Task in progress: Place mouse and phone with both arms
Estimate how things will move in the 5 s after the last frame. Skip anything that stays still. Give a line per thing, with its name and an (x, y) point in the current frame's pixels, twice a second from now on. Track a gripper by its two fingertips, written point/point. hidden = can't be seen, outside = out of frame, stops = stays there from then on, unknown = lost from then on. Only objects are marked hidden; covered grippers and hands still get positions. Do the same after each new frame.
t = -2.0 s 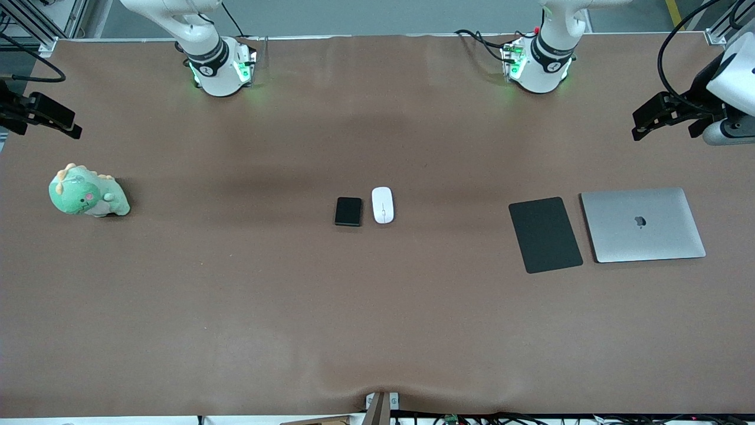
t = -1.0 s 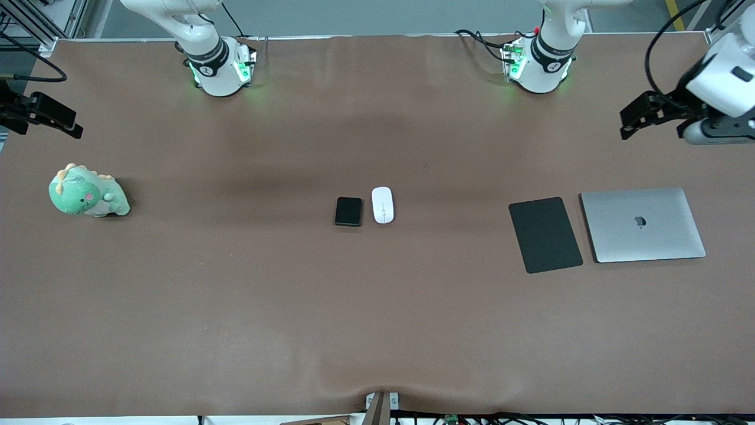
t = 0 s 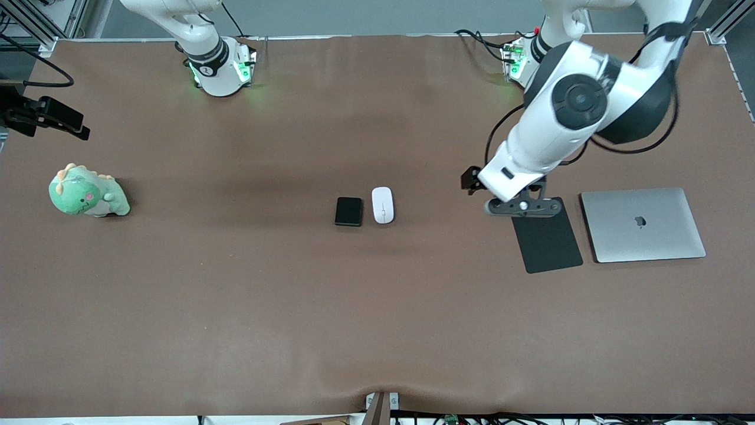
white computer mouse: (382, 204) (382, 204) (382, 204) (382, 204) (382, 204) (382, 204) (382, 204) (385, 208) (419, 217) hidden hidden
robot's left gripper: (473, 191)/(513, 192) (427, 200)/(463, 199) (401, 202)/(435, 200) (386, 201)/(418, 199) (374, 203)/(405, 201) (369, 207)/(398, 205) (374, 209)/(394, 208) (376, 212)/(395, 210) (406, 221)/(427, 217) (458, 235)/(481, 230) (504, 239)/(527, 234)
robot's right gripper: (37, 132)/(87, 135) (39, 134)/(89, 137) (57, 144)/(105, 146) (67, 150)/(113, 151) (61, 150)/(108, 152) (82, 159)/(127, 158) (112, 163)/(152, 161) (150, 165)/(189, 163) (193, 171)/(230, 171) (248, 176)/(285, 177) (285, 185)/(320, 185)

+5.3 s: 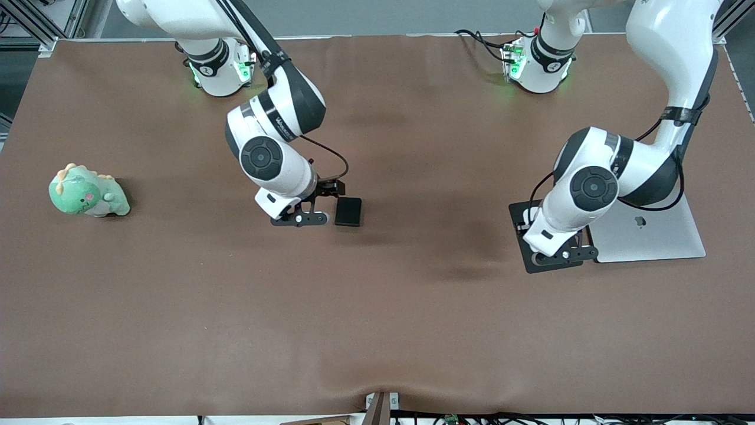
white computer mouse: (534, 230) (569, 226) (578, 226) (568, 228) (558, 231) (549, 233) stops
small black phone: (348, 211) (348, 211) (348, 211) (348, 211) (348, 211) (348, 211) (347, 211) (345, 211) (334, 212) (298, 211) (250, 209)
robot's left gripper: (526, 235)/(549, 232) (556, 229)/(579, 228) (566, 228)/(588, 228) (565, 230)/(587, 230) (550, 235)/(570, 235) (539, 237)/(558, 237) (535, 238)/(557, 237) (546, 244)/(578, 243) (583, 235)/(623, 232) (619, 215)/(667, 209) (630, 173)/(683, 165)
robot's right gripper: (303, 194)/(337, 193) (322, 207)/(353, 206) (329, 210)/(360, 209) (334, 213)/(364, 214) (336, 213)/(365, 214) (337, 214)/(362, 214) (331, 214)/(360, 214) (334, 214)/(358, 214) (323, 211)/(348, 212) (286, 211)/(313, 215) (236, 212)/(263, 214)

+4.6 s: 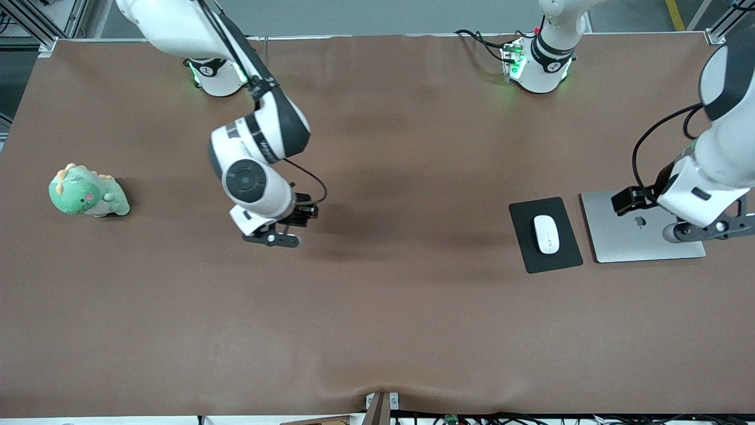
small black phone: (294, 211) (245, 209) (205, 210) (171, 208) (153, 207) (158, 209) stops
robot's left gripper: (621, 211)/(670, 205) (629, 170)/(683, 162) (634, 152)/(689, 148) (642, 143)/(696, 139) stops
robot's right gripper: (280, 211)/(308, 214) (231, 212)/(259, 214) (192, 213)/(219, 214) (159, 212)/(184, 210) (141, 212)/(165, 209) (147, 216)/(170, 213) (148, 214)/(171, 213) (149, 210)/(178, 208) (124, 207)/(155, 204) (111, 202)/(145, 195) (87, 196)/(125, 185)

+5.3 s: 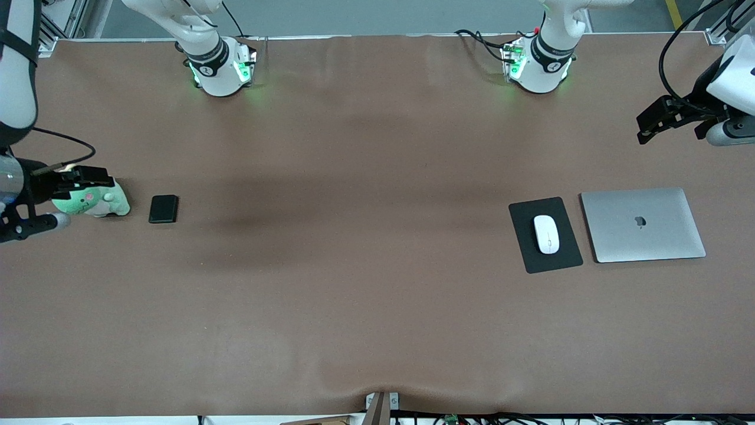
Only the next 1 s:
robot's right gripper: (71, 193)/(112, 181) (44, 161)/(90, 146) (32, 149)/(83, 132)

